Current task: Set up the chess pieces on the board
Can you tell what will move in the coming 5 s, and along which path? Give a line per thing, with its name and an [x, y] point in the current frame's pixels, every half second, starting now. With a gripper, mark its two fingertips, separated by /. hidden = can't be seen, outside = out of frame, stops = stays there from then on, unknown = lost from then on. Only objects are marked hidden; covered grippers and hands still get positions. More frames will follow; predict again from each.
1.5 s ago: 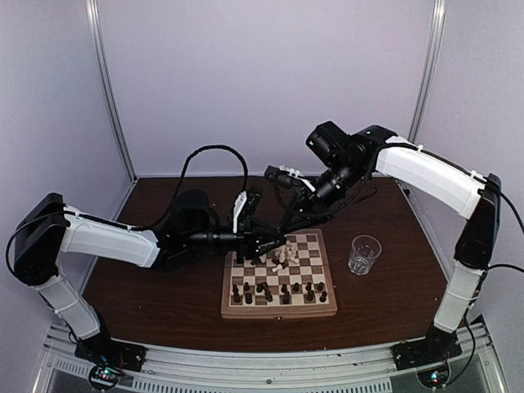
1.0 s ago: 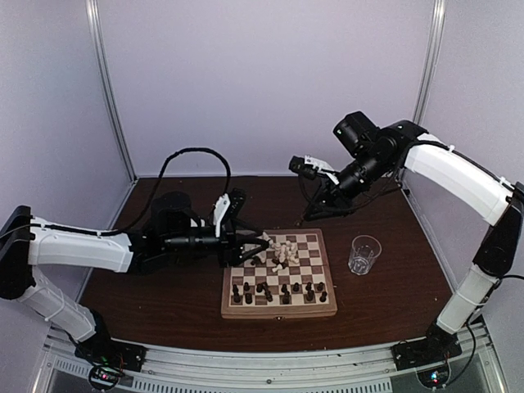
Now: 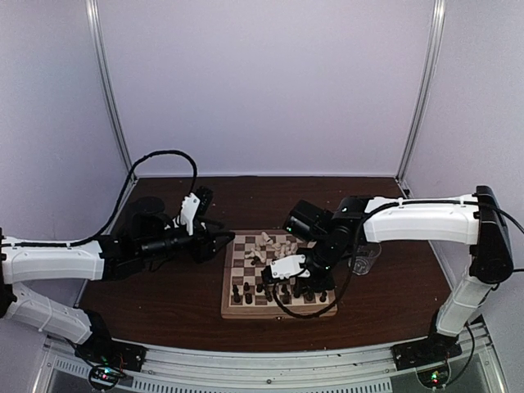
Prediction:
tall dark chess piece: [267, 292] [267, 292] [267, 292] [267, 292] [267, 292] [267, 292] hidden hidden hidden hidden [262, 255]
left gripper: [224, 224]/[235, 236] [223, 224]/[234, 236] [222, 224]/[233, 236] [219, 227]/[230, 237] [215, 231]/[226, 240] [203, 230]/[210, 237] [198, 231]/[204, 237] [197, 232]/[203, 237] [198, 232]/[204, 238] [206, 238]/[212, 244] [238, 242]/[240, 246]
right gripper: [295, 291]/[300, 291] [295, 292]/[300, 293] [295, 294]/[300, 295] [291, 286]/[298, 288] [285, 271]/[293, 274] [266, 286]/[276, 288] [261, 294]/[270, 296] [261, 293]/[267, 294] [262, 287]/[267, 289] [265, 271]/[270, 273] [265, 258]/[268, 261]

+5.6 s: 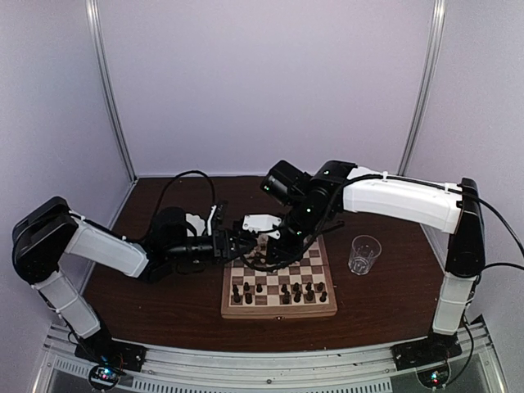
tall dark chess piece: [262, 256] [263, 253] [265, 250] [272, 245] [275, 225] [276, 218] [276, 215] [277, 214] [274, 231] [271, 257] [267, 284]
left gripper: [256, 239]/[256, 246] [262, 240]/[261, 247] [266, 247]/[265, 250] [267, 244]/[267, 247] [268, 225]/[268, 228] [272, 218]/[271, 221] [272, 215]/[272, 219] [271, 214]/[271, 217] [251, 214]/[250, 221] [222, 215]/[220, 226] [193, 217]/[189, 231]
right gripper: [265, 257]/[268, 260] [267, 254]/[269, 257] [268, 250]/[271, 254] [277, 241]/[282, 248] [294, 217]/[297, 222] [287, 216]/[289, 222] [282, 216]/[284, 222] [280, 214]/[281, 219] [276, 230]/[278, 234] [272, 256]/[275, 259] [268, 281]/[272, 283]

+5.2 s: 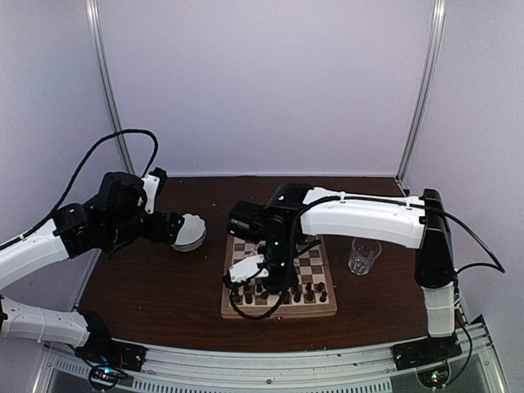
left gripper: [183, 217]/[178, 233] [184, 223]/[180, 239] [185, 225]/[180, 241] [187, 229]/[182, 242] [189, 231]/[184, 245] [193, 233]/[188, 246] [209, 240]/[202, 252] [251, 256]/[244, 264] [260, 260]/[252, 268] [260, 261]/[254, 266] [259, 257]/[255, 261]
right gripper: [266, 290]/[271, 291] [271, 295]/[276, 296] [272, 296]/[277, 296] [272, 296]/[277, 297] [271, 296]/[278, 297] [271, 290]/[280, 291] [283, 262]/[291, 265] [321, 241]/[327, 244] [324, 235]/[332, 238] stops

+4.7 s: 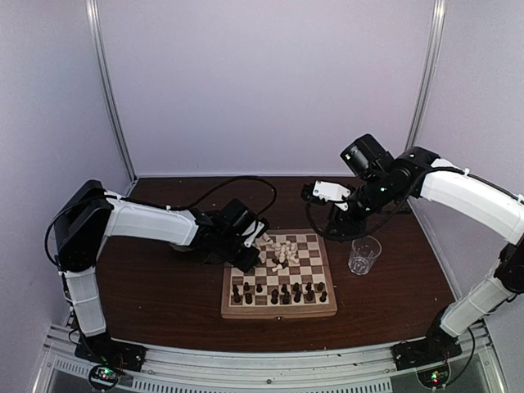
dark chess pawn: hidden [257, 249] [272, 241] [283, 234] [286, 230] [284, 231] [280, 231] [276, 230] [276, 226] [280, 220] [282, 220]
left gripper: [260, 261]/[255, 265] [258, 247]/[255, 251] [272, 240]/[270, 244] [282, 234]/[281, 238] [285, 230]/[284, 234] [284, 231]/[283, 235] [279, 231]/[278, 234] [275, 230]/[274, 234] [274, 226]/[273, 229] [279, 219]/[278, 222] [280, 218]/[280, 223]
right gripper: [324, 233]/[332, 237] [324, 233]/[332, 237] [314, 222]/[320, 237] [301, 219]/[307, 241] [288, 226]/[295, 246] [286, 224]/[292, 242] [285, 222]/[290, 237] [284, 219]/[289, 231] [284, 218]/[287, 228] stops

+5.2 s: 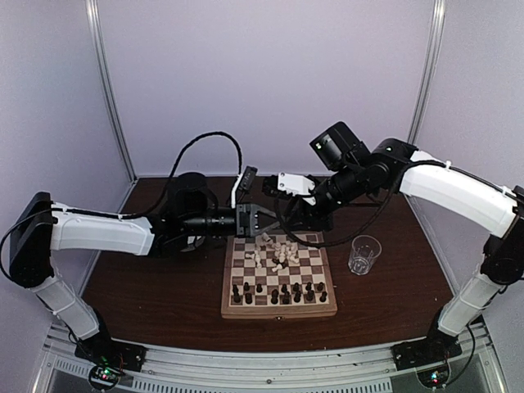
dark chess pawn: [282, 219] [285, 219] [272, 258] [270, 275] [270, 284] [272, 288] stops
left gripper: [281, 216]/[281, 223] [285, 218]/[282, 221] [273, 256]/[270, 258] [271, 274]/[268, 275] [273, 283]/[269, 284] [274, 287]/[270, 288] [275, 287]/[270, 288] [280, 285]/[273, 286] [264, 241]/[256, 242] [262, 244]/[255, 246] [253, 232]/[248, 236]
right gripper: [281, 219]/[283, 228] [342, 218]/[341, 234] [350, 227]/[349, 243] [350, 227]/[348, 243] [350, 227]/[348, 243] [350, 228]/[348, 244] [350, 228]/[348, 244] [350, 228]/[348, 244] [325, 234]/[325, 246] [290, 257]/[293, 265] [281, 260]/[283, 267]

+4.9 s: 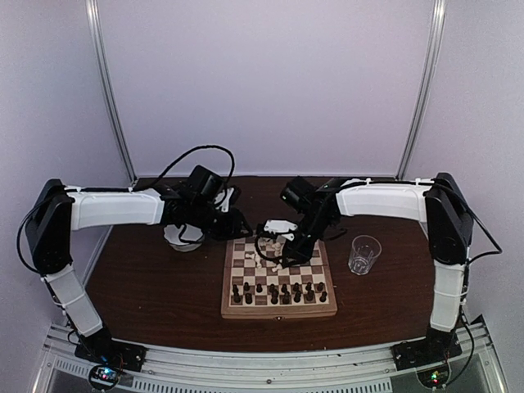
dark chess bishop: [278, 262] [278, 262] [278, 262] [278, 260] [276, 254] [274, 250] [275, 248] [276, 246] [278, 241] stops
left gripper: [253, 232]/[248, 236] [251, 233]/[247, 237] [250, 235]/[246, 239] [255, 235]/[250, 240] [265, 236]/[259, 242] [270, 239]/[265, 246] [273, 242]/[269, 248] [275, 241]/[273, 247] [276, 237]/[274, 242] stops
right gripper: [281, 260]/[283, 267] [279, 260]/[282, 267] [278, 261]/[280, 266] [279, 259]/[281, 264] [278, 254]/[280, 259] [278, 250]/[279, 254] [277, 248]/[278, 252] [277, 247]/[279, 252] [280, 242]/[280, 251] stops

